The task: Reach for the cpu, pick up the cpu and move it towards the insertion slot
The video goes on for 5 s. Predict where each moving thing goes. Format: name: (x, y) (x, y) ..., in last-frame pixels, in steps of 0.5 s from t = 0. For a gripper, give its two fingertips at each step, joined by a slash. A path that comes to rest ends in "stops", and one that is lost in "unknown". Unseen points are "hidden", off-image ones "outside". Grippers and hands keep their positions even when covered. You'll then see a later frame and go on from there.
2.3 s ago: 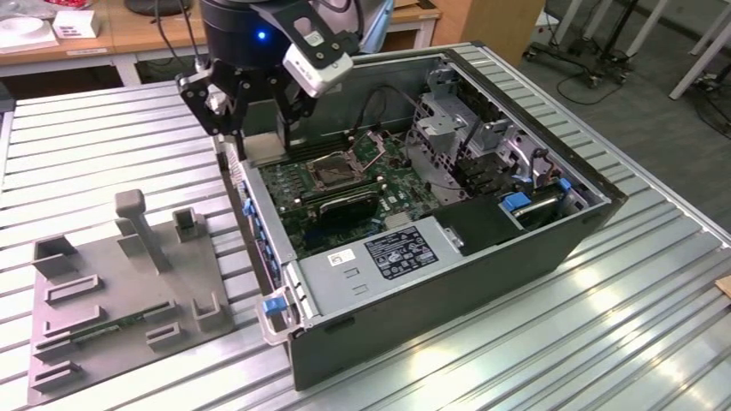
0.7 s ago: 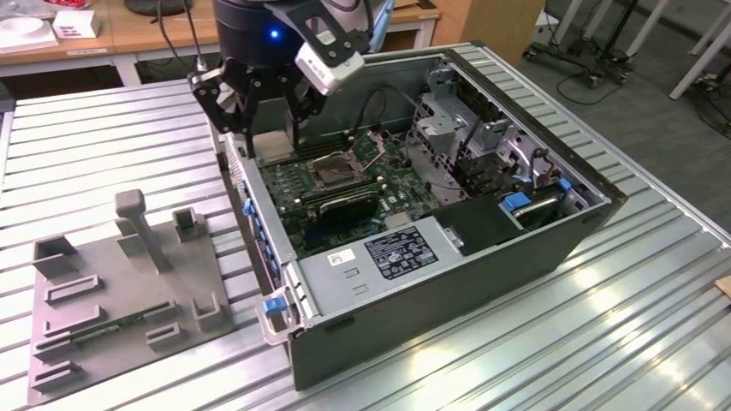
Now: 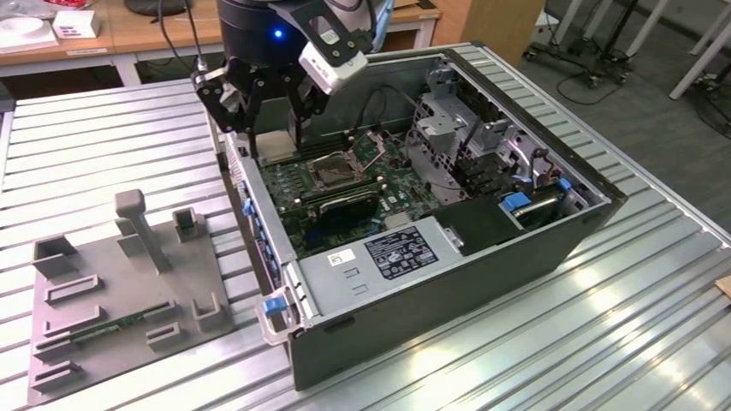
silver square CPU: (275, 144) (277, 144) (279, 144) (280, 144) (282, 144) (283, 143) (284, 143) (286, 143) stops
gripper: (296, 159)/(261, 168) (298, 158)/(263, 168) (299, 158)/(264, 167) (300, 157)/(265, 167) (301, 157)/(266, 167) (302, 157)/(267, 167) (303, 157)/(268, 166) (305, 156)/(270, 166) (306, 156)/(271, 166) (309, 155)/(275, 165) (312, 154)/(278, 164)

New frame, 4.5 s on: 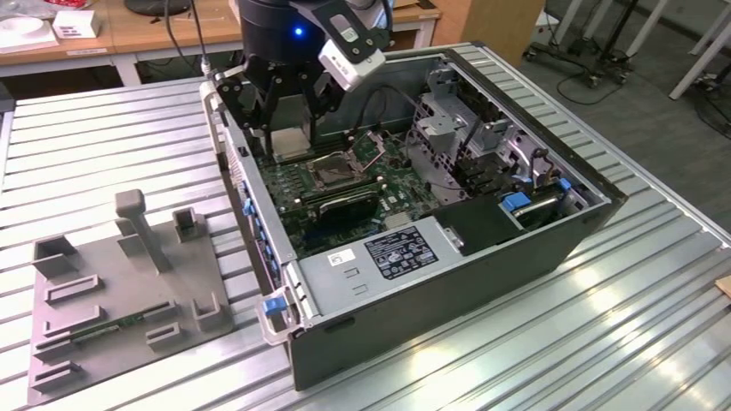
silver square CPU: (290, 143) (291, 142) (293, 142) (295, 141) (301, 141) (309, 139) (318, 137) (326, 136) (335, 134) (343, 132) (350, 131)
gripper: (309, 155)/(275, 165) (312, 154)/(278, 164) (312, 154)/(278, 164) (313, 154)/(279, 163) (318, 153)/(284, 162) (326, 151)/(293, 160) (333, 149)/(300, 158) (342, 146)/(310, 155) (350, 144)/(318, 153) (357, 142)/(325, 151) (363, 141)/(332, 149)

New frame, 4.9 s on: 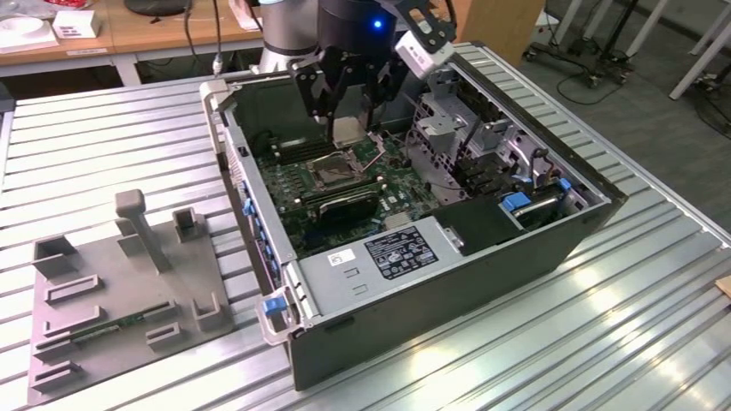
silver square CPU: (348, 131) (354, 130) (358, 129) (358, 129) (358, 129) (356, 127) (355, 124) (352, 122) (349, 119) stops
gripper: (362, 141)/(331, 150) (367, 140)/(337, 148) (370, 139)/(340, 147) (370, 139)/(340, 147) (370, 139)/(340, 147) (369, 137)/(339, 146) (366, 134)/(336, 142) (364, 131)/(334, 139) (362, 128)/(332, 136) (360, 126)/(330, 133) (357, 122)/(328, 130)

